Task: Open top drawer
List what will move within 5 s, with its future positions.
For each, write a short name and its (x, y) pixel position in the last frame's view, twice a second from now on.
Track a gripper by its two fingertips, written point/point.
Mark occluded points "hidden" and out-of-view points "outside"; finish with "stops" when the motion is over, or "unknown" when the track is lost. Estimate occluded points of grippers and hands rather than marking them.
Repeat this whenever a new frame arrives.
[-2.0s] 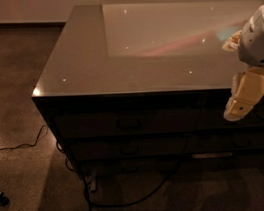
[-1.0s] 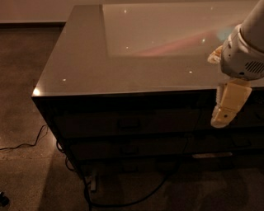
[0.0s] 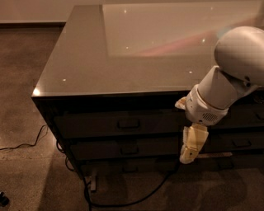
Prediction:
robot gripper: (176, 106)/(184, 162) (170, 107)/(178, 162) (152, 111)/(158, 162) (146, 111)/(152, 159) (139, 110)/(146, 157) (145, 109)/(148, 153) (147, 109)/(146, 151) (144, 109)/(143, 150) (142, 110)/(140, 150) (143, 113)/(140, 146) (141, 120)/(139, 139)

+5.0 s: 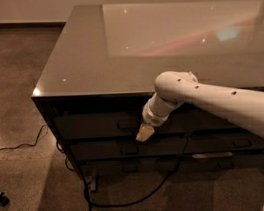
grey drawer with metal handle: (127, 123) (128, 127) (128, 133) (128, 133) (128, 135) stops
green chip bag: hidden (130, 98) (131, 107) (131, 108) (131, 109) stops
robot gripper: (141, 120)/(139, 139) (142, 126)/(141, 133) (143, 128)/(141, 139) (143, 128)/(142, 139) (141, 129)/(141, 143) (138, 132)/(143, 157) (133, 140)/(151, 190) (135, 139)/(153, 187) (135, 126)/(150, 172) (136, 123)/(147, 167) (140, 131)/(149, 172)

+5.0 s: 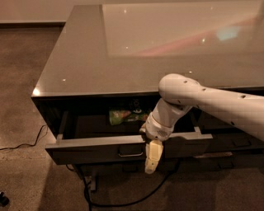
grey drawer with metal handle: (128, 136) (129, 139) (130, 145) (130, 147) (130, 150) (130, 153) (131, 156) stops
green chip bag: (131, 111) (132, 114) (132, 121) (132, 124) (132, 127) (132, 130) (133, 135) stops
robot gripper: (140, 131)/(149, 172) (142, 137)/(146, 170) (144, 148)/(146, 163) (143, 152)/(146, 166) (143, 156)/(147, 171) (143, 159)/(147, 177) (147, 145)/(156, 195) (148, 143)/(156, 193) (151, 137)/(156, 187) (154, 131)/(156, 181) (158, 127)/(155, 178)

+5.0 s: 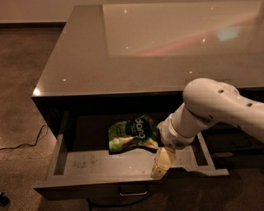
grey drawer with metal handle: (131, 156) (131, 156) (131, 156) (131, 156) (131, 156) (131, 157) (131, 158) (131, 160) (131, 161) (132, 163) (132, 166)
green chip bag: (133, 135) (133, 135) (133, 135) (133, 135) (133, 135) (133, 135) (133, 137) (133, 139) (133, 141) (133, 143) (134, 146)
robot gripper: (158, 127)/(155, 178) (159, 129)/(154, 173) (158, 139)/(155, 160) (157, 145)/(155, 156) (155, 152)/(153, 159) (152, 158)/(151, 164) (149, 161)/(148, 168) (150, 165)/(149, 172) (150, 169)/(150, 175) (152, 172)/(152, 179) (156, 177)/(156, 183)

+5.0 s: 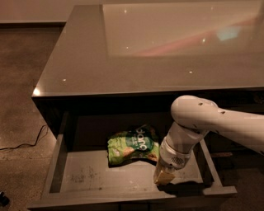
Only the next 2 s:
grey drawer with metal handle: (132, 166) (132, 167) (132, 167) (132, 169) (133, 176)
green chip bag: (134, 146) (134, 147) (134, 147) (134, 150) (134, 158)
robot gripper: (156, 177)/(156, 183) (159, 178)/(159, 184) (160, 178)/(160, 185) (160, 173)/(162, 189) (158, 156)/(166, 204)

